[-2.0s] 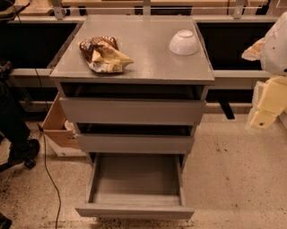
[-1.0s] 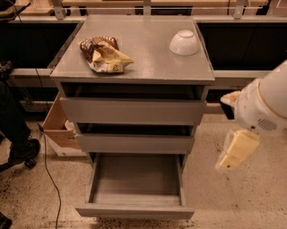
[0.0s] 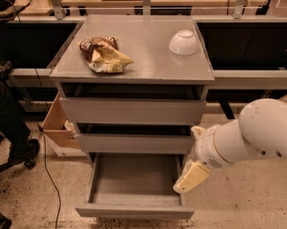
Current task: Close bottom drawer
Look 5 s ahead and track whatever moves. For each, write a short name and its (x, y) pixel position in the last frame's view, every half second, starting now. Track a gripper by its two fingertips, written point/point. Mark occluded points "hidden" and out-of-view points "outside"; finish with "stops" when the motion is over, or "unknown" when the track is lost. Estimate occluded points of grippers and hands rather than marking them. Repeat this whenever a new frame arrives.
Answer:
robot gripper with yellow fingers: (192, 129)/(176, 190) (180, 139)/(165, 196) (168, 148)/(154, 202) (157, 156)/(142, 206) (145, 160)/(130, 206) (145, 161)/(129, 207) (143, 163)/(125, 207) (145, 171)/(124, 212) (144, 177)/(122, 216) (141, 181)/(120, 217) (139, 182)/(118, 216)

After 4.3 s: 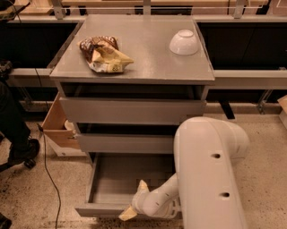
grey bottom drawer: (135, 187) (135, 187) (135, 187) (135, 183) (135, 178) (135, 174) stops
robot gripper with yellow fingers: (142, 181)/(120, 218) (139, 181)/(118, 216) (137, 182)/(116, 215) (133, 184)/(118, 207) (129, 186)/(121, 199) (126, 187)/(122, 193) (124, 188)/(118, 196) (122, 191)/(116, 199) (122, 192)/(117, 198) (121, 190)/(117, 195) (121, 188)/(117, 193)

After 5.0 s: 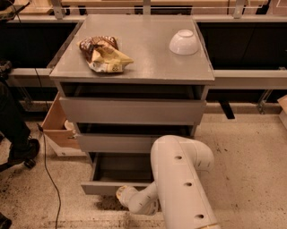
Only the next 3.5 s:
grey bottom drawer: (135, 173) (136, 170) (136, 167) (136, 164) (136, 163) stops
robot gripper with yellow fingers: (121, 188)/(117, 193) (119, 182)/(116, 187) (117, 176)/(114, 181) (115, 171)/(112, 176) (112, 167)/(110, 172) (113, 165)/(110, 170) (124, 170)/(121, 174) (133, 173)/(130, 178)

